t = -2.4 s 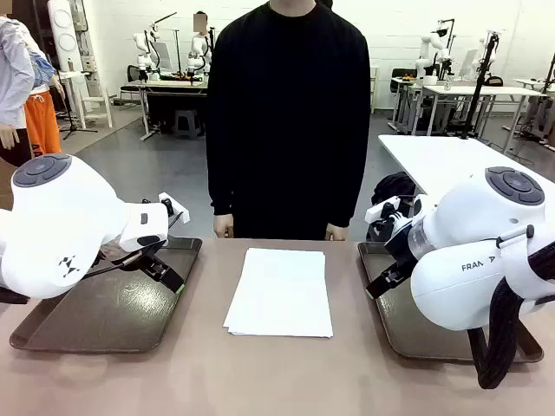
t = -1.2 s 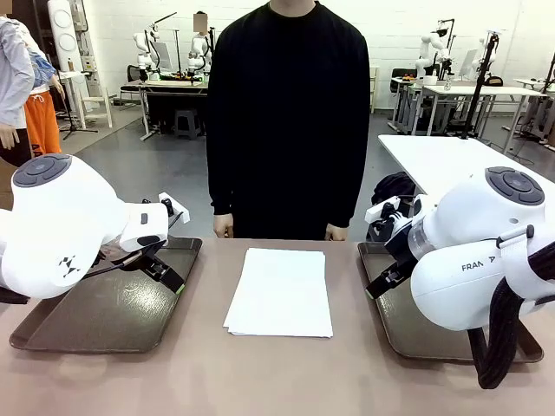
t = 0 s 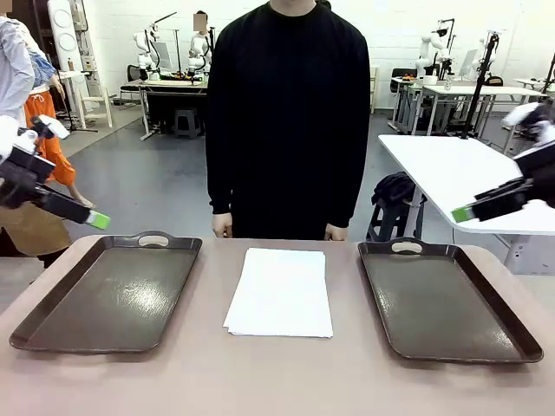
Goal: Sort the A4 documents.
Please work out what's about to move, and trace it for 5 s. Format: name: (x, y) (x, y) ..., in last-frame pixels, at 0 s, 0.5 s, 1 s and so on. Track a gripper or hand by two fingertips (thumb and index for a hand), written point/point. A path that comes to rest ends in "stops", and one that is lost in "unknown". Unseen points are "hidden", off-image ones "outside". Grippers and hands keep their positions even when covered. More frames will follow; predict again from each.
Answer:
white A4 sheet: (281, 292) (281, 292) (281, 292) (281, 292) (281, 292) (279, 291) (277, 230) (275, 209) (278, 202) (265, 210) (265, 208)
hand on the left: (230, 236)/(221, 237) (230, 236)/(222, 238) (231, 236)/(222, 238) (232, 236)/(224, 238) (257, 234)/(232, 249) (250, 257)/(238, 256) (248, 205)/(239, 208) (254, 191)/(243, 195) (253, 191)/(241, 195) (242, 194)/(231, 197) (242, 191)/(231, 193)
hand on the right: (326, 238)/(335, 242) (327, 238)/(335, 242) (327, 238)/(335, 241) (327, 238)/(335, 241) (316, 232)/(329, 247) (305, 238)/(319, 255) (302, 203)/(314, 208) (305, 196)/(317, 198) (305, 194)/(318, 196) (394, 224)/(419, 238) (419, 234)/(447, 249)
robot's left gripper: (105, 224)/(85, 212) (85, 220)/(69, 203) stops
robot's right gripper: (480, 202)/(458, 215) (543, 192)/(524, 208) (545, 201)/(527, 218) stops

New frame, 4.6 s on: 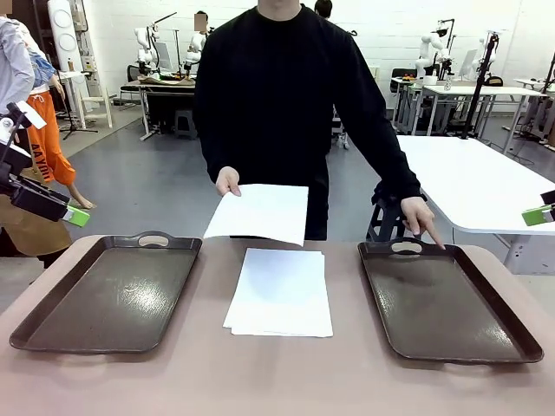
white A4 sheet: (262, 212) (265, 207) (271, 201) (275, 195) (278, 192) (280, 192) (281, 193) (283, 195) (282, 197) (279, 199) (277, 200)
hand on the left: (239, 194)/(229, 198) (243, 190)/(232, 192) (247, 187)/(236, 190) (251, 184)/(241, 188) stops
robot's right gripper: (544, 201)/(526, 218) (544, 201)/(526, 218) (517, 203)/(502, 213) (417, 186)/(411, 171) (367, 214)/(360, 189) (338, 214)/(332, 187) (321, 205)/(317, 176) (316, 203)/(312, 175) (306, 209)/(302, 187) (303, 201)/(302, 193) (300, 200)/(300, 200)

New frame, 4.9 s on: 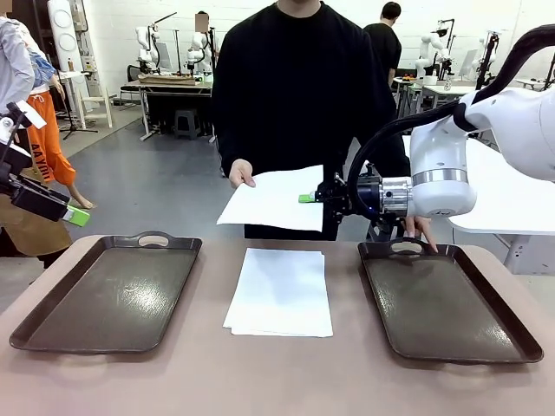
white A4 sheet: (277, 199) (276, 204) (291, 222) (292, 220) (293, 223) (325, 237) (359, 254) (387, 271) (409, 281) (430, 289) (438, 291)
hand on the left: (254, 185)/(242, 190) (250, 185)/(239, 192) (251, 220)/(245, 232) (241, 228)/(237, 234) (241, 230)/(238, 236) (242, 230)/(238, 236) (241, 230)/(237, 236) (239, 230)/(235, 236) (242, 226)/(236, 231) (219, 225)/(220, 227) (206, 225)/(211, 229)
robot's right gripper: (301, 200)/(301, 200) (300, 200)/(300, 199) (300, 200)/(300, 199) (300, 200)/(300, 199) (300, 200)/(300, 199) (327, 216)/(327, 216) (379, 238)/(379, 238) (410, 256)/(410, 256) (424, 270)/(424, 270) (449, 276)/(449, 276) (456, 278)/(456, 278)

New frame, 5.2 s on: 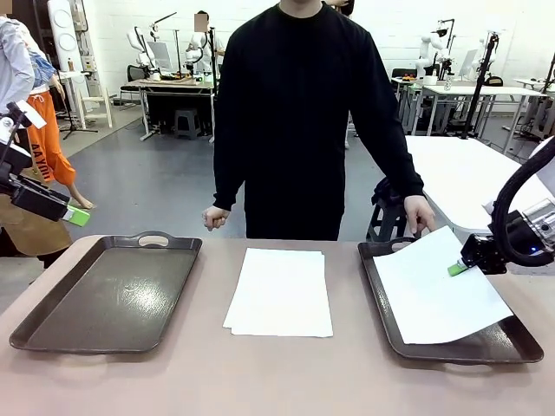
hand on the left: (206, 225)/(211, 231) (206, 225)/(211, 231) (228, 230)/(223, 231) (239, 231)/(233, 231) (239, 232)/(233, 231) (239, 232)/(233, 231) (239, 232)/(233, 231) (239, 232)/(233, 231) (239, 232)/(233, 231) (239, 230)/(233, 230) (254, 238)/(237, 240)
hand on the right: (414, 232)/(438, 240) (414, 229)/(438, 237) (355, 221)/(364, 223) (338, 229)/(341, 234) (337, 229)/(341, 234) (337, 229)/(341, 235) (337, 229)/(340, 234) (337, 229)/(340, 234) (337, 229)/(341, 235) (337, 228)/(340, 233) (324, 227)/(328, 235)
robot's right gripper: (452, 275)/(451, 273) (460, 277)/(447, 265) (479, 275)/(458, 259) (486, 276)/(459, 257) (487, 276)/(460, 256) (487, 276)/(460, 256) (497, 260)/(471, 249) (505, 236)/(496, 245) (475, 207)/(468, 216) (479, 201)/(472, 208) (477, 201)/(470, 209)

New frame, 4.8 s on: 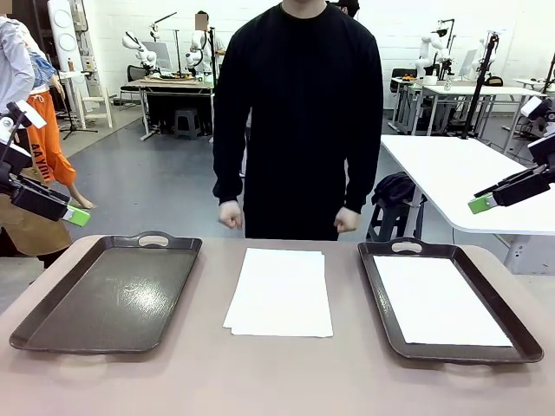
white A4 sheet: (281, 292) (281, 292) (262, 278) (279, 211) (277, 205) (276, 199) (268, 199) (270, 194) (262, 198) (268, 198) (275, 198)
hand on the left: (239, 226)/(232, 227) (275, 257)/(244, 259) (243, 241)/(228, 241) (251, 202)/(243, 209) (250, 198)/(240, 204) (249, 194)/(237, 199) (242, 193)/(231, 196) (245, 192)/(232, 195) (238, 194)/(226, 197) (245, 192)/(233, 195) (252, 190)/(239, 194)
hand on the right: (336, 224)/(339, 231) (307, 231)/(312, 243) (308, 227)/(315, 243) (293, 207)/(305, 211) (297, 199)/(307, 203) (300, 191)/(309, 194) (294, 190)/(304, 194) (305, 187)/(308, 194) (403, 222)/(431, 232) (408, 227)/(435, 240) (413, 233)/(440, 247)
robot's right gripper: (477, 201)/(471, 209) (477, 201)/(470, 209) (477, 201)/(470, 209) (477, 201)/(470, 209) (477, 201)/(470, 209) (477, 201)/(470, 209) (477, 201)/(470, 209) (477, 201)/(470, 209) (477, 201)/(470, 209) (477, 201)/(470, 209) (448, 207)/(440, 206)

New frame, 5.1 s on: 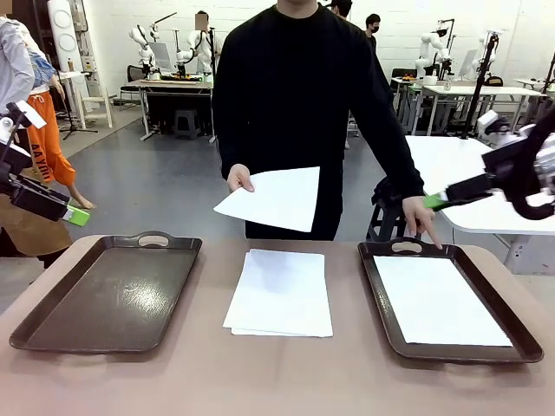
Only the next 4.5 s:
white A4 sheet: (276, 198) (278, 197) (280, 195) (282, 196) (282, 197) (280, 198) (278, 198) (276, 202) (274, 205) (288, 218)
hand on the left: (253, 190)/(240, 193) (254, 189)/(241, 192) (256, 187)/(243, 192) (257, 188)/(244, 193) (257, 189)/(244, 193) (256, 189)/(243, 193) (254, 189)/(241, 194) (246, 192)/(238, 201) (239, 227)/(232, 235) (236, 231)/(230, 234)
robot's right gripper: (432, 207)/(424, 203) (375, 200)/(371, 178) (335, 214)/(328, 190) (307, 210)/(303, 182) (302, 206)/(299, 186) (299, 199)/(298, 194) (297, 199)/(297, 198) stops

